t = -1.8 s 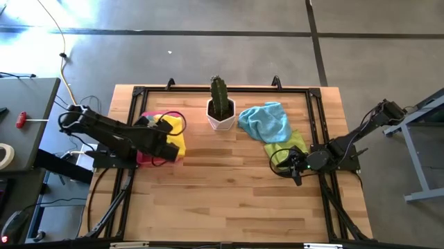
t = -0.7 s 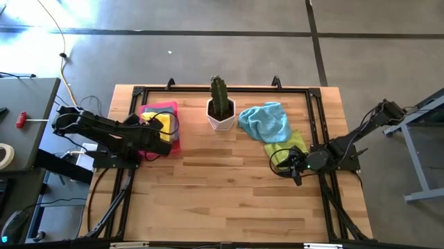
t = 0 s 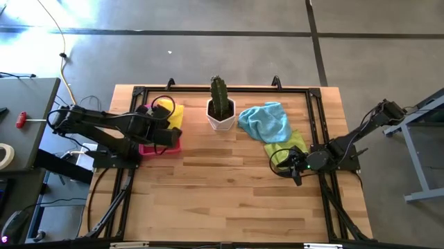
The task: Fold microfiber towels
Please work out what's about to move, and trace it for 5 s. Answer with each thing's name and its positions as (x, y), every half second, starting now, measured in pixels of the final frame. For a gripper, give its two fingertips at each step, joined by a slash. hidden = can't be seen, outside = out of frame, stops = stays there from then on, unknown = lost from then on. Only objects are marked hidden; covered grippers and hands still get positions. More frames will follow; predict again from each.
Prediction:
yellow towel: (167, 118) (166, 121) (165, 124) (163, 125) (162, 125) (160, 126) stops
robot's left gripper: (166, 118)/(166, 119) (173, 116)/(174, 116) (156, 121)/(156, 121) (148, 121)/(148, 122) (150, 119)/(150, 119) (148, 122)/(148, 123) (145, 121)/(149, 126) (161, 127)/(166, 131) (151, 134)/(156, 139) (167, 129)/(172, 133) (213, 151)/(215, 159)

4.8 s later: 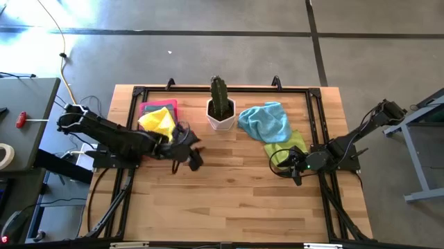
green towel: (287, 149) (287, 150) (287, 150) (287, 151) (287, 151) (287, 151) (286, 151) (281, 155) (274, 160) stops
robot's left gripper: (200, 141)/(204, 147) (226, 162)/(227, 169) (230, 169)/(232, 177) (229, 177)/(230, 185) (229, 177)/(230, 185) (229, 177)/(230, 184) (230, 173)/(231, 181) (230, 172)/(232, 180) (230, 177)/(231, 185) (227, 184)/(228, 192) (227, 184)/(228, 193)
robot's right gripper: (277, 173)/(277, 167) (277, 173)/(277, 167) (277, 173)/(277, 167) (274, 148)/(276, 144) (276, 134)/(280, 130) (270, 146)/(273, 140) (271, 163)/(273, 157) (285, 157)/(289, 151) (266, 168)/(267, 162) (263, 172)/(264, 165) (274, 173)/(276, 166)

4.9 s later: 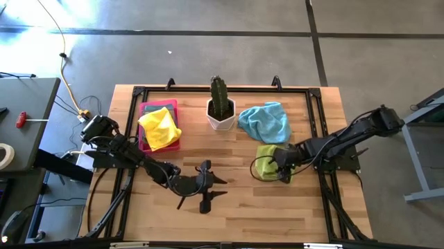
green towel: (274, 162) (266, 165) (265, 165) (265, 165) (265, 165) (258, 164) (245, 164) (240, 163) (240, 163) (240, 163) (233, 171)
robot's right gripper: (277, 172)/(279, 165) (248, 168)/(250, 160) (273, 167)/(274, 159) (259, 176)/(260, 168) (269, 164)/(271, 156) (270, 176)/(272, 169) (240, 164)/(242, 157) (258, 173)/(256, 165) (256, 182)/(253, 174) (249, 177)/(249, 176) (233, 171)/(233, 171)

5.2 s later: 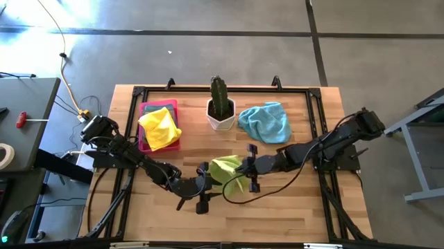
green towel: (230, 174) (230, 175) (230, 176) (231, 176) (231, 175) (230, 175) (228, 176) (228, 175) (228, 175) (230, 166) (232, 150)
robot's left gripper: (222, 186)/(223, 194) (223, 167)/(224, 174) (234, 168)/(233, 176) (236, 171)/(235, 178) (234, 175)/(234, 176) (234, 175)/(234, 175) (235, 167)/(235, 167) (235, 162)/(235, 162) (235, 162)/(235, 162) (233, 162)/(233, 162) (227, 161)/(227, 161)
robot's right gripper: (235, 171)/(235, 171) (236, 175)/(236, 175) (234, 175)/(234, 175) (234, 175)/(234, 175) (235, 178)/(234, 174) (240, 183)/(241, 174) (235, 183)/(238, 176) (237, 186)/(241, 179) (245, 183)/(245, 182) (257, 162)/(257, 162) (253, 158)/(253, 158)

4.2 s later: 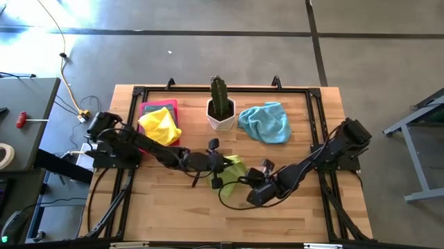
green towel: (228, 175) (230, 160) (233, 144) (234, 137) (231, 159) (228, 181) (226, 178) (225, 176) (225, 174) (226, 171) (226, 166)
robot's left gripper: (236, 163)/(236, 163) (228, 152)/(228, 152) (227, 150)/(227, 150) (229, 128)/(229, 128) (231, 192)/(231, 192) (225, 203)/(225, 203) (216, 178)/(216, 178) (216, 173)/(216, 173) (215, 169)/(215, 169) (215, 162)/(215, 162) (216, 155)/(216, 155)
robot's right gripper: (248, 181)/(248, 181) (257, 147)/(257, 147) (253, 144)/(253, 144) (254, 119)/(254, 119) (251, 178)/(251, 178) (243, 192)/(243, 192) (236, 174)/(236, 174) (236, 169)/(236, 169) (236, 167)/(235, 164) (237, 169)/(237, 161) (235, 166)/(236, 159)

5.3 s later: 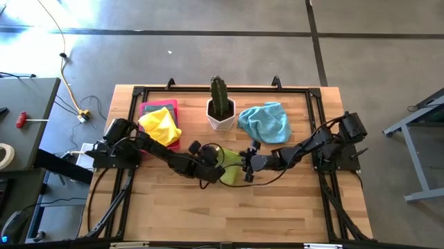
green towel: (227, 165) (226, 165) (225, 165) (225, 166) (229, 171) (234, 174) (239, 175) stops
robot's left gripper: (216, 152)/(217, 154) (220, 144)/(225, 151) (211, 178)/(209, 187) (213, 169)/(213, 177) (208, 166)/(211, 173) (215, 168)/(220, 174) (222, 167)/(227, 172) (226, 172)/(230, 178) (227, 173)/(231, 179) (227, 173)/(232, 179) (227, 169)/(232, 175)
robot's right gripper: (236, 163)/(238, 157) (235, 170)/(236, 164) (236, 175)/(236, 168) (231, 178)/(232, 171) (237, 183)/(237, 176) (254, 186)/(252, 179) (254, 177)/(254, 169) (267, 162)/(266, 154) (277, 150)/(277, 143) stops

